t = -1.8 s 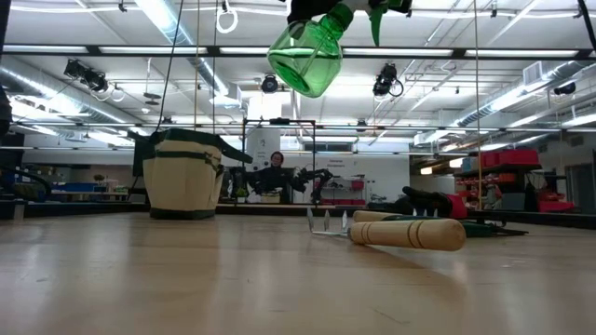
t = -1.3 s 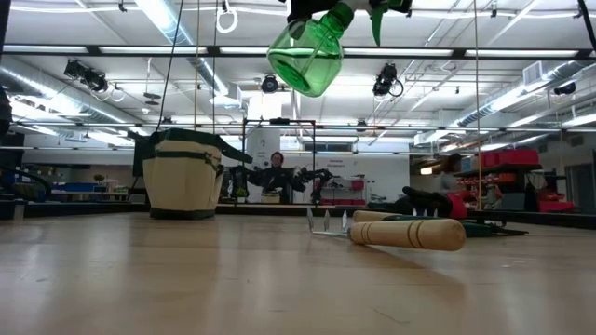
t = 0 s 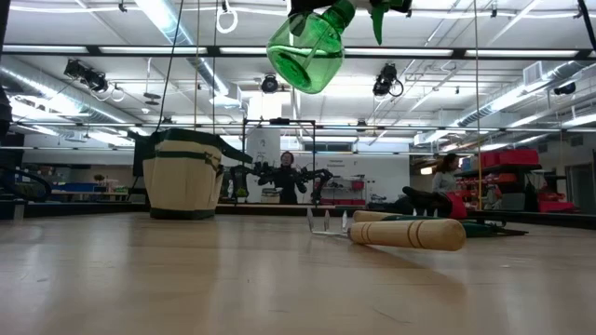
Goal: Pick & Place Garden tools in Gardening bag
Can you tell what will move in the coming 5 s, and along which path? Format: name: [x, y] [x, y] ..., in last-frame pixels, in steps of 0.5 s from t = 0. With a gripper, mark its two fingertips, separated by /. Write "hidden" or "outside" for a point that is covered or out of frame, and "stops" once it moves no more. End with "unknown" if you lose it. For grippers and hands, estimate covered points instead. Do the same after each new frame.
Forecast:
green spray bottle: [320, 43] [319, 42] [307, 37] [295, 31] [283, 26] [265, 13] [246, 10] [231, 15] [219, 21] [209, 31] [195, 46]
robot's left gripper: outside outside outside [351, 1]/outside outside outside outside outside outside [238, 7]/[241, 4] [224, 18]/[226, 14]
robot's right gripper: [372, 6]/[372, 14] [371, 5]/[371, 16] outside/[372, 14] outside outside outside outside outside outside outside outside

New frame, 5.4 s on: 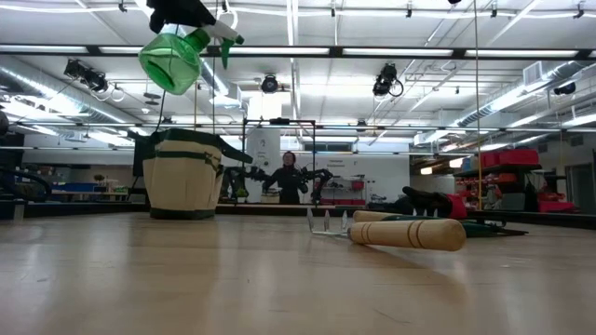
green spray bottle: [183, 57] [184, 69] [184, 83] [190, 104] [193, 123] [194, 132] [193, 135] [193, 135] [192, 137] hidden hidden
robot's left gripper: [212, 26]/[214, 23] [208, 40]/[211, 37] [198, 53]/[202, 52] [207, 74]/[212, 74] [208, 97]/[213, 97] [208, 104]/[213, 105] [204, 108]/[209, 108] [205, 108]/[210, 109] [203, 110]/[208, 110] [204, 114]/[210, 115] [205, 116]/[215, 116]

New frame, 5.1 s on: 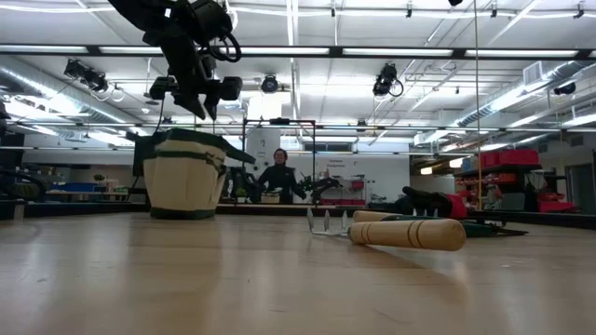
robot's left gripper: [204, 116]/[215, 116] [206, 111]/[221, 111] [241, 72]/[252, 69] [262, 38]/[269, 32] [265, 28]/[270, 22] [264, 14]/[268, 6] [262, 16]/[264, 8] [258, 29]/[260, 20] [247, 43]/[248, 34] [215, 41]/[216, 35] [209, 26]/[210, 21]

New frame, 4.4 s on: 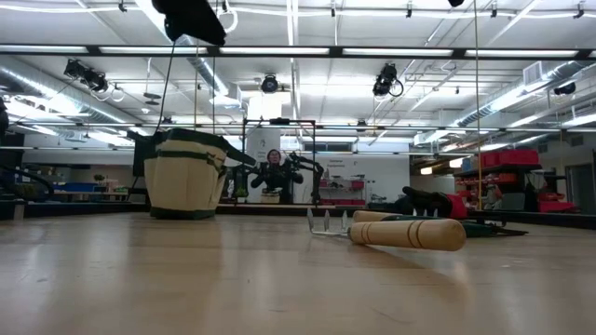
robot's left gripper: [224, 45]/[225, 38] [209, 28]/[210, 23] [209, 26]/[210, 20] [210, 26]/[211, 20] [210, 25]/[211, 20] [214, 20]/[215, 14] stops
robot's right gripper: outside outside outside outside outside [403, 23]/[401, 40] [408, 84]/[400, 95] [403, 129]/[393, 135] [399, 160]/[385, 163] [399, 190]/[382, 190] [396, 203]/[378, 203]

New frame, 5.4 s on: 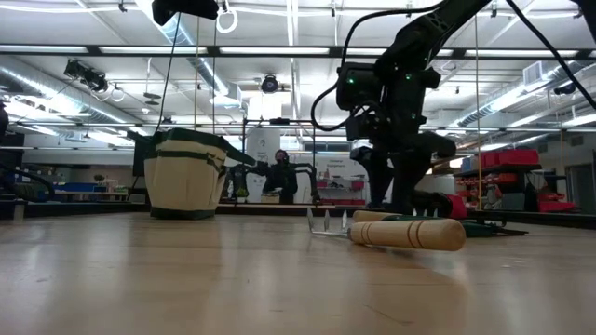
wooden-handled hand rake: [393, 218] [393, 218] [393, 218] [394, 218] [395, 218] [395, 217] [396, 216] [395, 207] [381, 176] [355, 127] [333, 78]
robot's left gripper: [216, 18]/[217, 12] [216, 19]/[218, 13] [217, 18]/[218, 13] [217, 19]/[218, 14] [217, 19]/[218, 14] [218, 17]/[219, 12] [219, 17]/[220, 11] [220, 15]/[221, 9] [221, 14]/[222, 8] [224, 8]/[226, 3] outside
robot's right gripper: [393, 208]/[375, 207] [392, 209]/[375, 207] [402, 221]/[385, 218] [402, 223]/[385, 219] [399, 222]/[387, 220] [406, 229]/[393, 226] [402, 228]/[396, 227] [398, 216]/[394, 214] [385, 184]/[382, 183] [362, 143]/[360, 142] [326, 77]/[326, 78]

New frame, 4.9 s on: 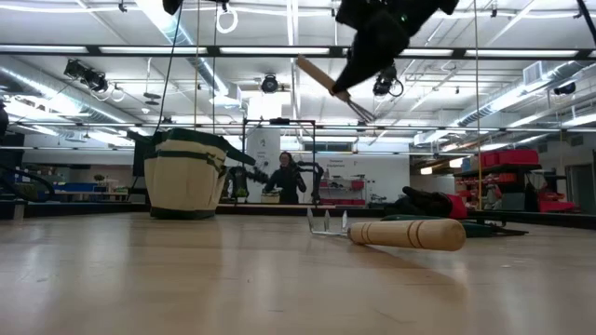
wooden-handled hand rake: [333, 87] [329, 40] [326, 3] hidden hidden hidden hidden hidden hidden hidden hidden
robot's left gripper: [229, 1]/outside outside outside outside outside outside outside outside outside outside outside
robot's right gripper: [332, 89]/[331, 91] [315, 36]/[315, 38] outside outside outside outside outside outside stops

